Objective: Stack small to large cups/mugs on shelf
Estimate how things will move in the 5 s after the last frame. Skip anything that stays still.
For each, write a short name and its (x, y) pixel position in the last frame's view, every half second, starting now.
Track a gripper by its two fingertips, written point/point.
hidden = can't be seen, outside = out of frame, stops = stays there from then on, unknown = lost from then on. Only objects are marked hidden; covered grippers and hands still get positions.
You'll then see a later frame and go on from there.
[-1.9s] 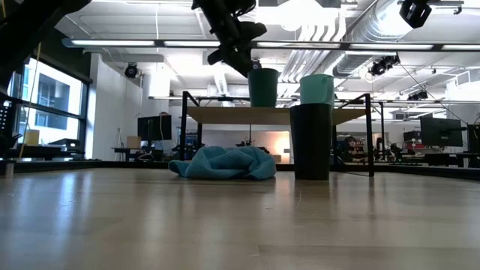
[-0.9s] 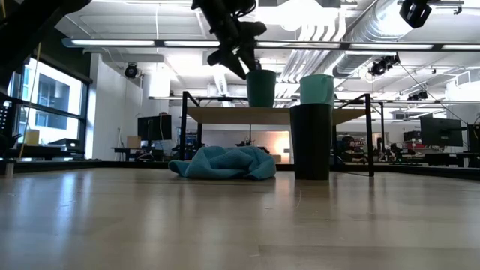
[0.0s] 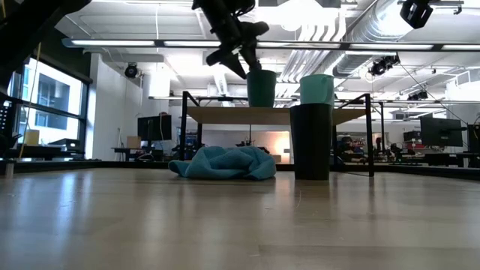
tall black cup: (311, 141) (311, 141) (311, 141) (311, 141) (311, 141) (311, 141) (311, 141) (311, 141) (311, 141) (311, 141) (305, 130)
robot's left gripper: (247, 78)/(256, 73) (248, 74)/(258, 69) (251, 36)/(259, 25) (261, 13)/outside (290, 37)/(285, 34) (301, 75)/(297, 77) (309, 87)/(307, 91) (307, 91)/(306, 95) (305, 99)/(303, 103) (306, 110)/(305, 114) (302, 114)/(301, 115)
robot's right gripper: outside/(381, 3) outside/(381, 3) outside/(380, 4) (377, 50)/(377, 60) (363, 76)/(366, 83) (355, 51)/(355, 61) (351, 18)/(349, 32) outside outside outside outside

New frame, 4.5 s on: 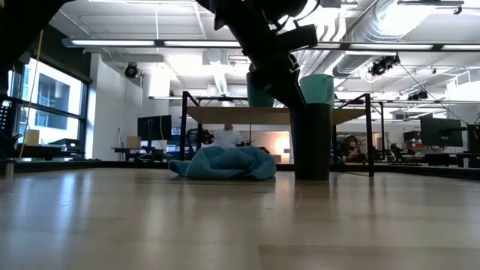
tall black cup: (311, 141) (305, 130) (289, 103) (261, 86) (240, 80) (225, 73) (218, 73) (218, 78) stops
robot's left gripper: (306, 110)/(305, 114) (302, 114)/(301, 115) (291, 74)/(291, 74) (261, 52)/(261, 52) (242, 48)/(242, 48) (225, 44)/(225, 44) (222, 51)/(222, 51) (222, 58)/(222, 58) (224, 63)/(224, 63) stops

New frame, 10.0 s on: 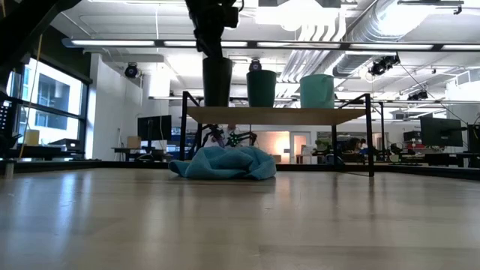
robot's left gripper: (221, 67)/(221, 64) (222, 54)/(223, 51) (220, 52)/(221, 49) (220, 30)/(220, 24) outside outside outside outside outside outside outside

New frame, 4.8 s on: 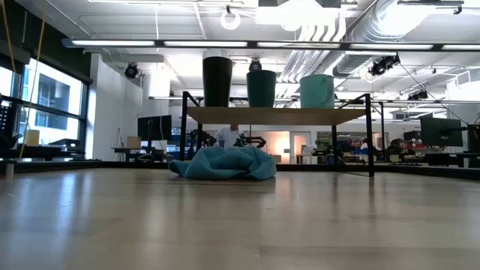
robot's left gripper: outside outside outside outside outside outside outside (120, 10)/outside (121, 15)/(114, 2) (120, 15)/(115, 2) outside
robot's right gripper: outside outside outside outside outside/(378, 9) (387, 9)/(376, 20) (385, 15)/(378, 25) (380, 24)/(373, 33) stops

